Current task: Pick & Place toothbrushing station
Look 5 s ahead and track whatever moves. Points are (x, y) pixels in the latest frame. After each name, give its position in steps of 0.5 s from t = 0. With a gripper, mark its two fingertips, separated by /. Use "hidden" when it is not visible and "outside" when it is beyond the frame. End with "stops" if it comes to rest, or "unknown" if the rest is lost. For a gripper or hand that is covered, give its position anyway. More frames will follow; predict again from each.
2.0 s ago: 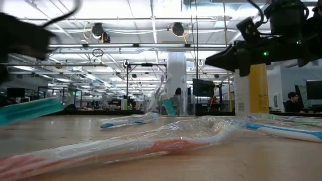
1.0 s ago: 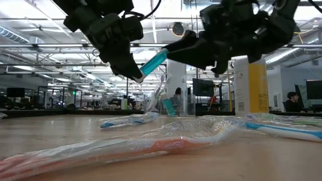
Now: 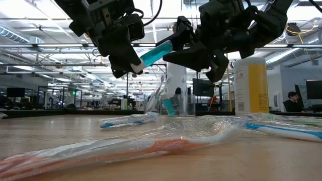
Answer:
small teal mouthwash bottle: (152, 56) (156, 60) (156, 62) (158, 67) (161, 72) (169, 64) (179, 53) (181, 52) (181, 52) (181, 50) (180, 45)
robot's left gripper: (140, 71)/(139, 64) (143, 72)/(141, 65) (144, 72)/(142, 65) (148, 75)/(148, 68) (147, 68)/(149, 62) (144, 46)/(147, 42) (137, 42)/(136, 38) (144, 44)/(144, 41) (163, 47)/(163, 45) (166, 50)/(166, 47) (167, 46)/(167, 43)
robot's right gripper: (164, 57)/(158, 47) (164, 58)/(159, 52) (163, 63)/(160, 58) (163, 69)/(160, 64) (165, 74)/(163, 69) (168, 75)/(169, 71) (183, 46)/(183, 46) (185, 52)/(186, 53) (186, 48)/(185, 50) (186, 48)/(185, 50) (186, 42)/(185, 45)

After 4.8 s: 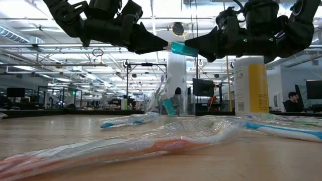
small teal mouthwash bottle: (181, 49) (178, 43) (177, 47) (176, 49) (173, 55) (170, 62) (169, 68) (167, 88) (166, 93) (166, 98) (166, 103)
robot's left gripper: (167, 47)/(167, 43) (167, 46)/(167, 43) (167, 46)/(166, 43) (167, 45)/(166, 44) (166, 51)/(165, 50) (161, 48)/(162, 48) (165, 62)/(165, 63) (163, 81)/(163, 82) (163, 85)/(163, 85) (163, 91)/(162, 92) (162, 90)/(161, 92)
robot's right gripper: (186, 43)/(185, 45) (181, 40)/(181, 43) (180, 42)/(179, 44) (180, 42)/(179, 44) (180, 46)/(179, 50) (194, 54)/(196, 56) (200, 52)/(202, 54) (200, 56)/(202, 57) stops

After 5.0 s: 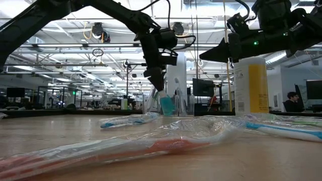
wrapped purple and white toothbrush: (282, 119) (282, 119) (282, 119) (282, 119) (282, 119) (282, 119) (282, 119) (274, 115) (256, 106) (228, 78) (194, 53)
robot's left gripper: (162, 90)/(161, 92) (164, 87)/(161, 91) (160, 50)/(160, 51) (140, 25)/(138, 23) (129, 56)/(126, 54) (119, 63)/(118, 62) (120, 66)/(119, 65) (122, 64)/(121, 63) (122, 65)/(121, 64) (124, 63)/(124, 62) (130, 55)/(130, 54)
robot's right gripper: (200, 56)/(202, 57) (200, 56)/(202, 57) (201, 59)/(202, 59) (201, 61)/(203, 63) (206, 76)/(207, 76) (224, 92)/(229, 91) (259, 102)/(263, 102) (264, 118)/(269, 118) (259, 118)/(259, 118) (207, 60)/(207, 61) (188, 34)/(189, 34)

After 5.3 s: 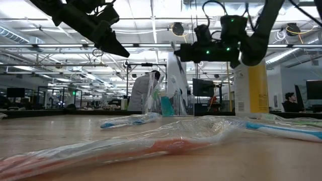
wrapped purple and white toothbrush: (180, 66) (183, 82) (184, 95) stops
robot's left gripper: (129, 56)/(129, 55) (128, 57)/(128, 56) (128, 57)/(128, 56) (128, 58)/(129, 56) (116, 70)/(118, 68) (90, 81)/(92, 78) (59, 90)/(61, 88) (11, 91)/(18, 89) outside outside outside
robot's right gripper: (176, 52)/(176, 52) (178, 73)/(178, 73) (184, 84)/(185, 84) (182, 88)/(188, 87) (189, 81)/(195, 80) (184, 72)/(190, 72) (183, 71)/(188, 72) (185, 75)/(190, 76) (185, 75)/(190, 76) (186, 77)/(191, 78) (186, 78)/(192, 78)

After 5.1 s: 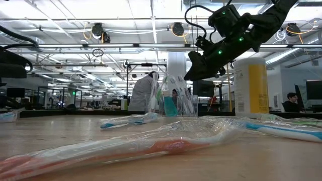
small teal mouthwash bottle: (170, 104) (170, 104) (170, 104) (170, 104) (170, 104) (170, 104) (169, 104) (164, 104) (159, 103) stops
small teal mouthwash bottle: (171, 105) (171, 105) (171, 105) (171, 105) (171, 105) (171, 105) (170, 105) (166, 105) (161, 105) stops
clear plastic toothbrush holder: (172, 106) (172, 106) (172, 106) (172, 106) (172, 106) (172, 106) (171, 106) (167, 106) (162, 106) stops
wrapped purple and white toothbrush: (182, 96) (182, 96) (182, 96) (182, 96) (182, 96) (182, 96) (182, 96) (179, 96) (174, 95) stops
wrapped blue and white toothbrush: (4, 118) (15, 119) (66, 89) (133, 55) (161, 52) (162, 80) (158, 88) (151, 86) (147, 87) (146, 89) (145, 91)
wrapped green and white toothbrush: (158, 95) (158, 95) (158, 95) (158, 95) (158, 95) (158, 95) (157, 95) (153, 95) (149, 95) stops
robot's left gripper: outside (1, 126)/(2, 126) (85, 76)/(86, 75) (147, 48)/(148, 47) (165, 47)/(166, 46) (165, 69)/(166, 69) (161, 78)/(162, 77) (152, 77)/(153, 77) (148, 79)/(150, 79) (148, 82)/(150, 82) (141, 77)/(148, 77)
robot's right gripper: (186, 78)/(192, 79) (186, 78)/(192, 79) (186, 78)/(192, 78) (187, 79)/(192, 79) (192, 86)/(198, 87) (195, 88)/(200, 90) (192, 87)/(198, 90) stops

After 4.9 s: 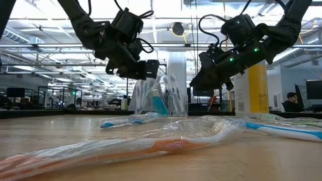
robot's left gripper: (140, 77)/(147, 78) (139, 63)/(147, 63) (145, 64)/(152, 62) (147, 65)/(152, 62) (154, 64)/(159, 61) (150, 77)/(155, 75) (151, 79)/(157, 78) (152, 80)/(154, 80) (153, 82)/(154, 82) (147, 86)/(152, 85) (136, 81)/(141, 80)

